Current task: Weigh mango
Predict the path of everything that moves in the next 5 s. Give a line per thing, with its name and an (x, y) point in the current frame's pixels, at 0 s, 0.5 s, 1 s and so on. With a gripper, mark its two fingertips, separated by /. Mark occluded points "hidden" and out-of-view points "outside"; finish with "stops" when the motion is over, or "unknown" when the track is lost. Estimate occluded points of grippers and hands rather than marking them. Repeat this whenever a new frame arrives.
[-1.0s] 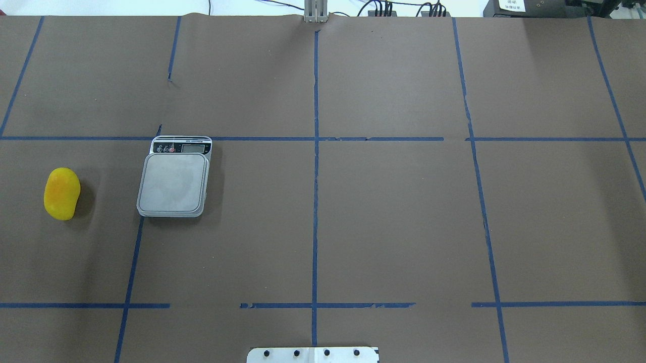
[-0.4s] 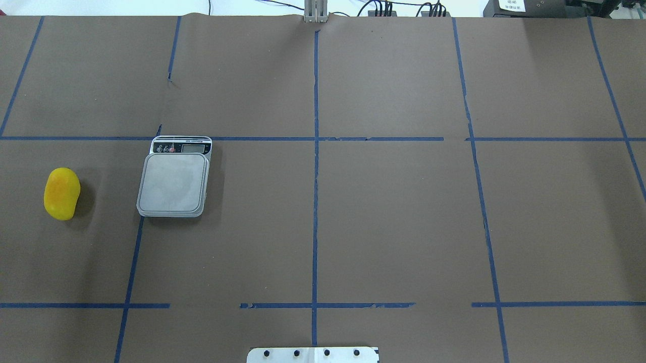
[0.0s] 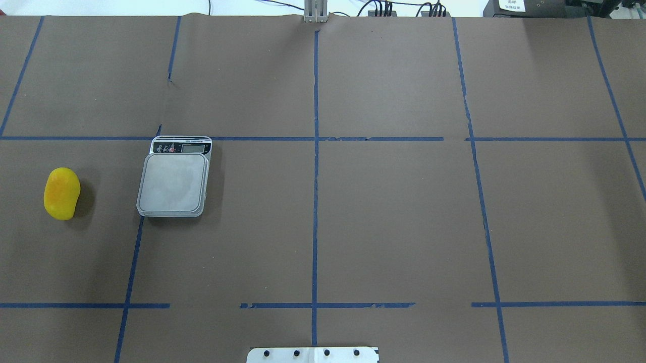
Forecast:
yellow mango: (62, 194) (62, 194) (62, 194) (62, 194) (61, 194) (61, 194) (60, 194) (60, 190) (90, 160) (128, 149) (164, 164)
robot's left gripper: outside outside outside/(25, 148) (33, 171)/(69, 167) (40, 182)/(76, 178) (43, 189)/(79, 186) (51, 191)/(74, 190) (33, 190)/(58, 190) (49, 137)/(79, 137) (128, 147)/(155, 146) (154, 163)/(179, 162)

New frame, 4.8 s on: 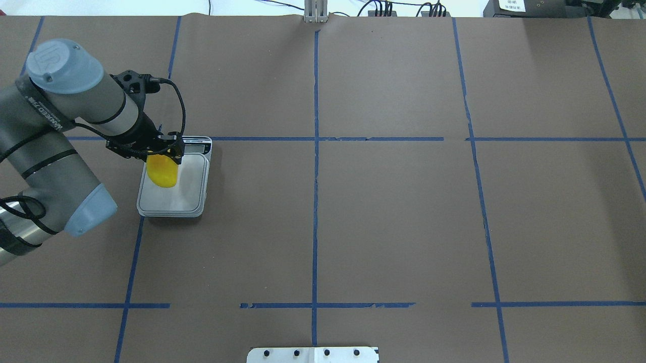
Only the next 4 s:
yellow mango: (163, 161) (166, 172) stops
robot's left gripper: (151, 159)/(176, 158) (156, 170)/(181, 169) (147, 161)/(184, 160) (76, 104)/(120, 108) outside outside outside stops

